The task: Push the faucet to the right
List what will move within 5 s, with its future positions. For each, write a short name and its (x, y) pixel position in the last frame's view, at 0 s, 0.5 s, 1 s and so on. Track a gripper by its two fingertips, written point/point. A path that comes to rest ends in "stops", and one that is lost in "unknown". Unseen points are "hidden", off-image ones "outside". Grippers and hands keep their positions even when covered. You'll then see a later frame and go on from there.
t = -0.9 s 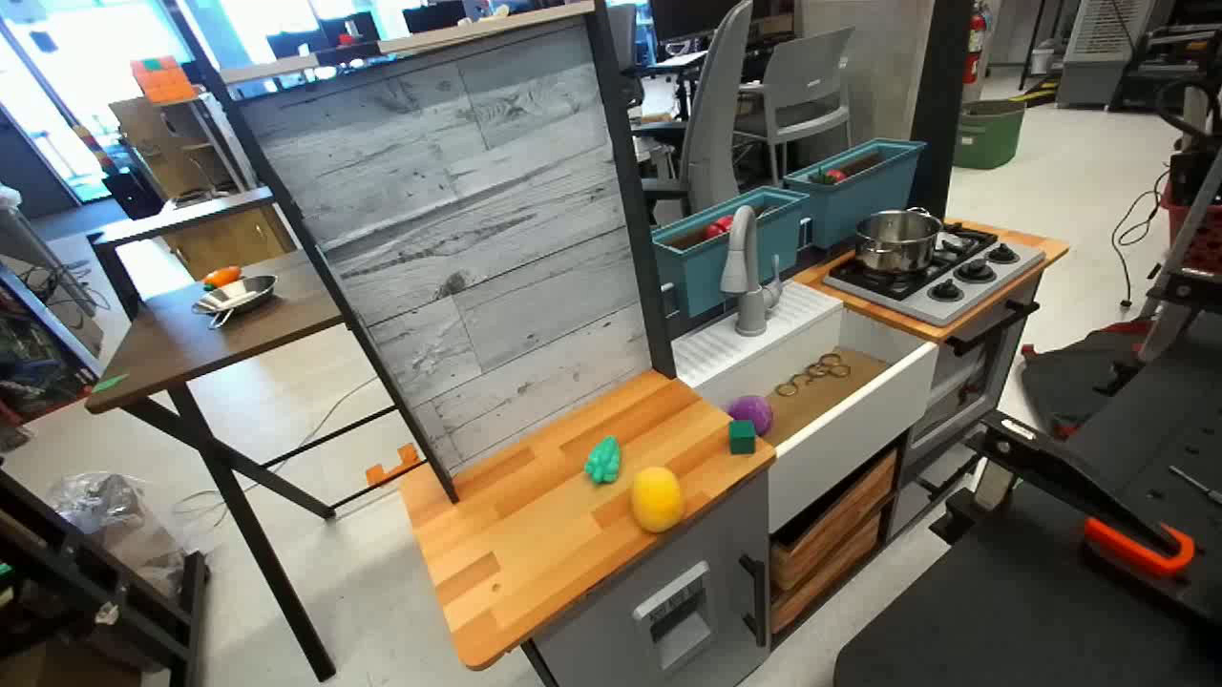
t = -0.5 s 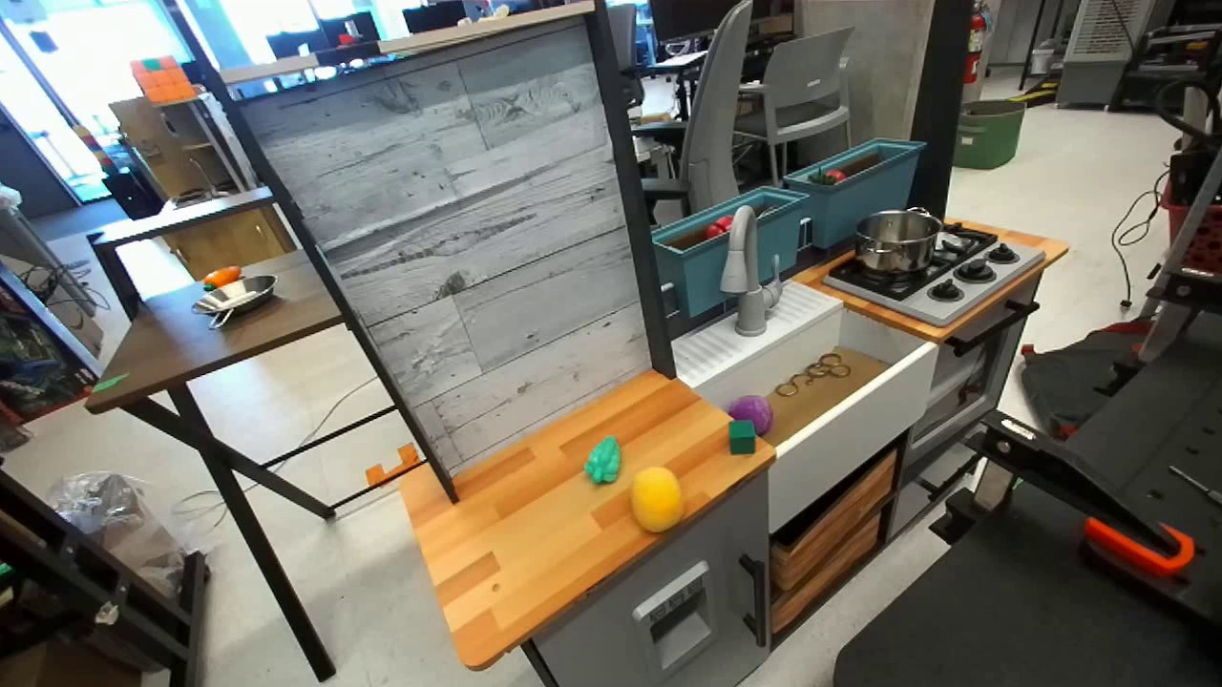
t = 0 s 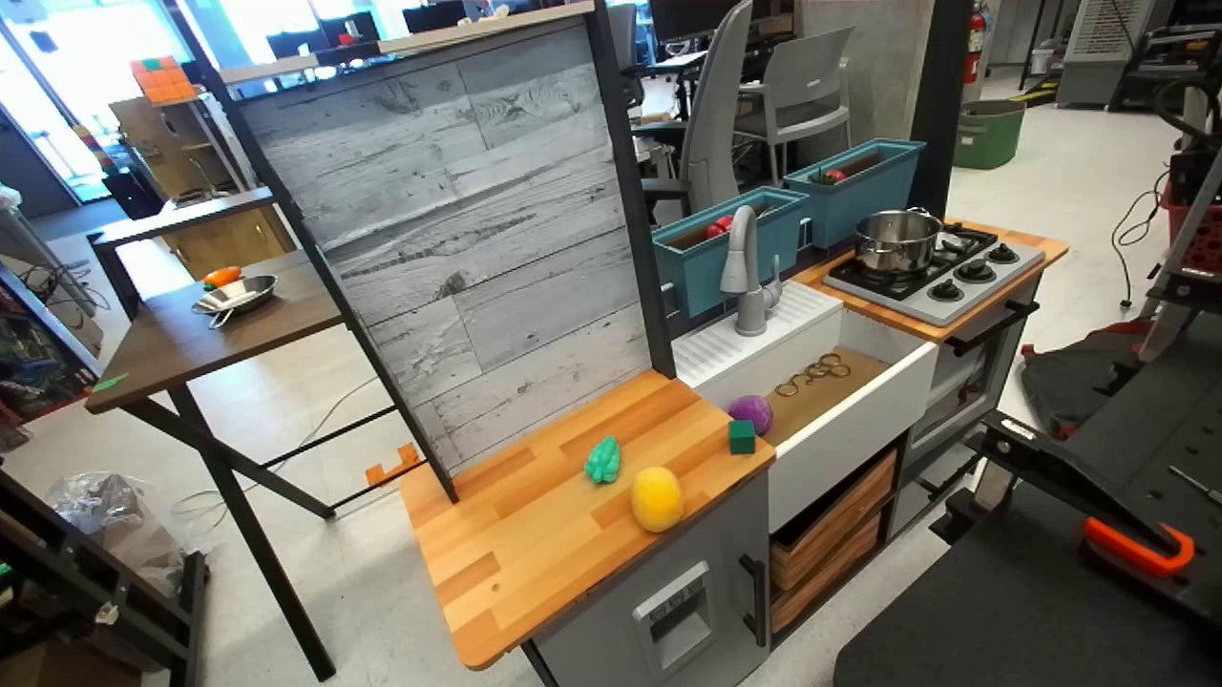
gripper: outside outside outside outside/(934, 18) (958, 147)/(865, 177) (847, 231)/(764, 245) (793, 264)/(721, 273) (772, 269)/(706, 276) (764, 276)/(720, 279) (769, 279)/(740, 284) (792, 271)/(766, 280)

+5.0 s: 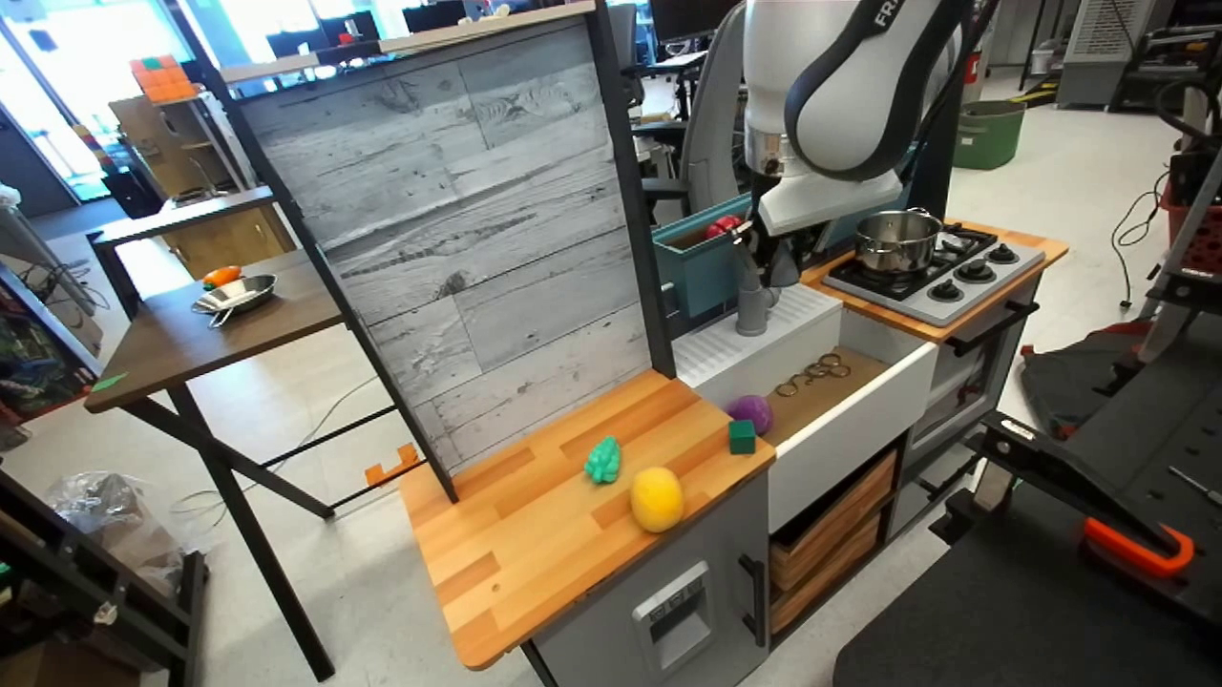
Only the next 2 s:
gripper: (792, 271)/(766, 280) (816, 260)/(796, 272) (815, 251)/(799, 264) (851, 234)/(826, 260) (905, 175)/(876, 214)

